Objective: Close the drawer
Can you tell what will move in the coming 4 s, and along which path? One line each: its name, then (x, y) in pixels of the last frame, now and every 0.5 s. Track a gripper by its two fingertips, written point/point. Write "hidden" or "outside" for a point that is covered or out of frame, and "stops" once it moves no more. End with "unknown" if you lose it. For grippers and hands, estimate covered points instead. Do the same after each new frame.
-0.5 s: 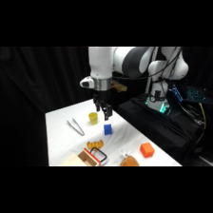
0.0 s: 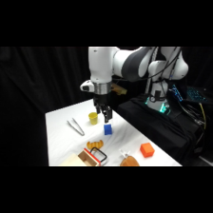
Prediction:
wooden drawer with red front and black handle: (89, 159) (89, 159) (89, 159) (89, 159) (89, 159) (87, 160) (83, 164) (80, 165) (80, 165)
black robot gripper: (98, 113)/(106, 123) (96, 122)/(104, 132) (94, 130)/(102, 141) (92, 139)/(100, 149) (92, 145)/(100, 155) (88, 150)/(96, 160) (83, 155)/(92, 166) (80, 158)/(89, 170) (81, 146)/(90, 158)

